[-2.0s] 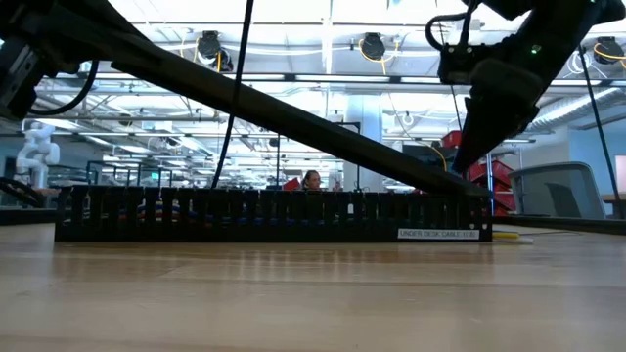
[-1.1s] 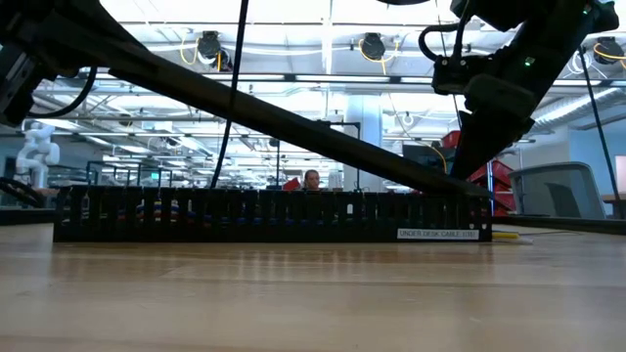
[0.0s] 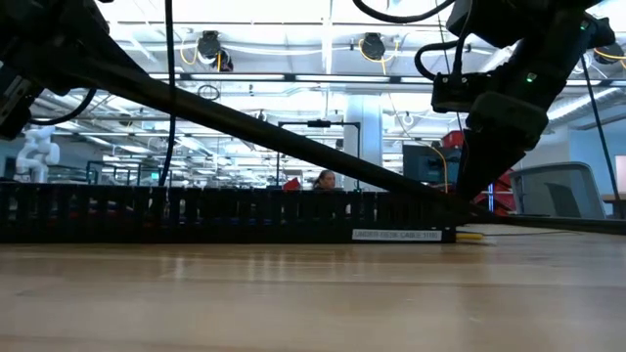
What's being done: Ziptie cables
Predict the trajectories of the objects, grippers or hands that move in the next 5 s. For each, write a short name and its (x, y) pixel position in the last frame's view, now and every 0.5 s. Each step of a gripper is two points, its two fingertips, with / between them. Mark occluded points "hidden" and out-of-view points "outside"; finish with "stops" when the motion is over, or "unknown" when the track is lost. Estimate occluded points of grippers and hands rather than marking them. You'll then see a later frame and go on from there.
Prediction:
black slotted cable raceway: (221, 215) (219, 215) (217, 215) (215, 215) (212, 215) (210, 215) (210, 215) (222, 215) (280, 217) (338, 218) (366, 219)
long black raceway cover: (276, 138) (277, 138) (274, 126) (265, 101) (247, 55) (237, 37) (232, 37) (227, 36) stops
black zip tie: (172, 95) (175, 95) (172, 95) (172, 95) (178, 95) (181, 95) (183, 95) (192, 98) (234, 102) (275, 106) (295, 108)
multicolored cable bundle: (245, 221) (243, 221) (241, 221) (240, 221) (238, 221) (237, 221) (237, 221) (248, 221) (307, 222) (365, 223) (392, 224)
robot's left gripper: (151, 94)/(156, 87) (152, 94)/(157, 86) (152, 83)/(156, 78) (155, 37)/(155, 36) (163, 9)/(163, 9) outside outside stops
robot's right gripper: (457, 205)/(458, 205) (454, 181)/(454, 182) (460, 181)/(460, 182) (452, 174)/(454, 174) (458, 117)/(459, 126) (411, 164)/(416, 172) (387, 149)/(387, 150) (333, 184)/(333, 184) (386, 242)/(386, 242) (446, 249)/(446, 249) (471, 250)/(471, 250)

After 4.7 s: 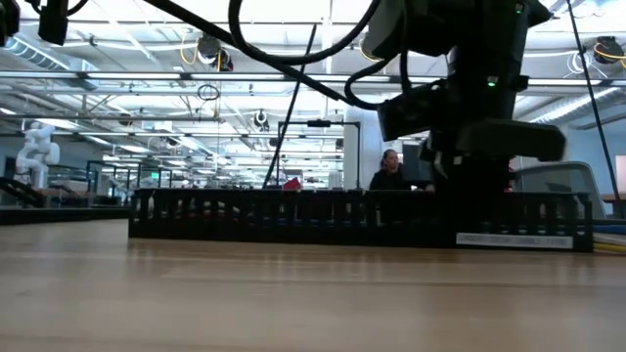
black slotted cable raceway: (361, 219) (369, 219) (372, 219) (371, 219) (370, 219) (368, 219) (368, 219) (376, 220) stops
long black raceway cover: (226, 36) (226, 36) (226, 36) (248, 33) (285, 27) (323, 21) (321, 29) (304, 30) (330, 81) (353, 71) (350, 103)
black zip tie: (291, 108) (298, 108) (300, 103) (299, 100) (299, 99) stops
multicolored cable bundle: (388, 224) (395, 224) (397, 225) (395, 225) (394, 225) (393, 225) (392, 225) (399, 226) stops
robot's left gripper: outside outside outside outside outside outside outside (138, 9)/(139, 8) (158, 48)/(158, 48) (170, 85)/(170, 84) (189, 66)/(189, 66)
robot's right gripper: (461, 251)/(461, 251) (470, 249)/(470, 249) (495, 250)/(495, 250) (471, 230)/(471, 230) (463, 97)/(463, 97) (509, 63)/(509, 63) (532, 118)/(532, 118) (530, 110)/(530, 110) (528, 109)/(528, 109) stops

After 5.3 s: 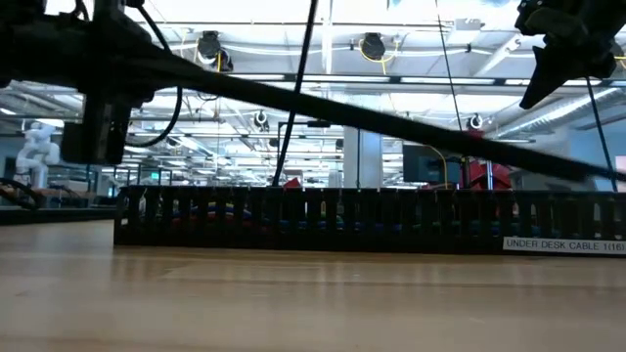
long black raceway cover: (354, 116) (358, 107) (360, 97) (360, 101) (360, 117) (360, 103) (360, 109) (360, 120) (360, 122) (360, 126) (359, 130)
robot's left gripper: (200, 69)/(200, 68) (210, 28)/(210, 28) (193, 62)/(193, 62) (181, 59)/(181, 58) (185, 67)/(185, 67) (191, 46)/(191, 46) (182, 55)/(182, 55) (185, 66)/(185, 66) (187, 48)/(187, 48) (183, 71)/(183, 71) (184, 78)/(184, 78)

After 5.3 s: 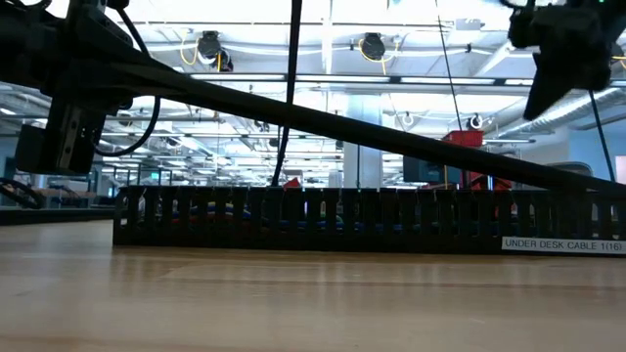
black slotted cable raceway: (377, 220) (374, 220) (367, 219) stops
long black raceway cover: (359, 132) (357, 137) (353, 141) (353, 141) (353, 141) (353, 143) (352, 147) (352, 147) (352, 150) (352, 156) (352, 163)
black zip tie: (290, 95) (292, 95) (304, 95) (305, 95) (305, 95) (302, 95) (297, 95) (293, 95) (295, 95) (305, 95) (318, 95)
robot's left gripper: (184, 82)/(184, 82) (183, 88)/(184, 88) (194, 98)/(194, 97) (194, 100)/(194, 100) (194, 100)/(194, 100) (194, 100)/(194, 100) (193, 106)/(194, 101) (194, 107)/(196, 99) (192, 112)/(195, 99) (186, 127)/(198, 89) (186, 133)/(198, 95)
robot's right gripper: (527, 119)/(527, 119) (531, 152)/(531, 152) (529, 124)/(529, 124) (537, 156)/(537, 156) (543, 167)/(543, 167) (546, 179)/(546, 179) (544, 190)/(544, 190) stops

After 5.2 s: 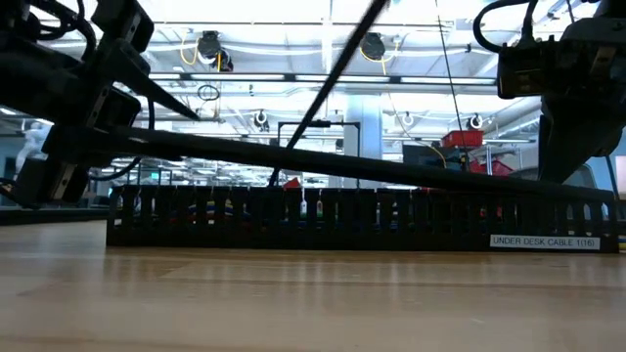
long black raceway cover: (352, 166) (352, 173) (352, 178) (353, 182) (354, 184) (356, 181) (358, 184) (358, 183) (358, 183) (358, 192) (358, 192)
black zip tie: (323, 95) (336, 123) (361, 146) (389, 170) (400, 164) (386, 114) (406, 168) (416, 149) (416, 142) (292, 129) (297, 104)
robot's left gripper: (180, 151)/(195, 114) (166, 181)/(185, 145) (158, 193)/(178, 158) (137, 214)/(161, 179) (145, 196)/(166, 160) (132, 183)/(154, 146) (113, 208)/(137, 174) (85, 194)/(111, 161) (98, 170)/(119, 142) stops

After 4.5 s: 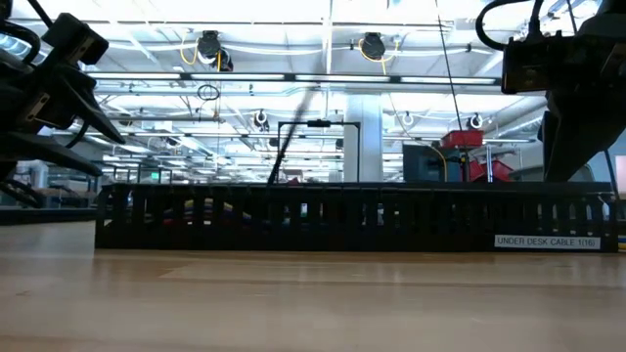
black zip tie: (292, 129) (297, 104) (298, 93) stops
robot's left gripper: (101, 168)/(122, 140) (101, 168)/(122, 140) (100, 170)/(121, 142) (105, 171)/(123, 144) (106, 170)/(123, 144) (116, 167)/(133, 141) (135, 146)/(151, 119) (159, 159)/(175, 136) (220, 155)/(232, 143) (241, 199)/(236, 202) (240, 235)/(233, 239)
robot's right gripper: (549, 185)/(549, 185) (548, 184)/(548, 184) (532, 158)/(532, 158) (495, 164)/(495, 165) (486, 223)/(493, 223) (505, 259)/(505, 258) (536, 195)/(536, 195) (466, 141)/(466, 141) (476, 132)/(477, 132) (480, 128)/(481, 128) (474, 124)/(475, 124)

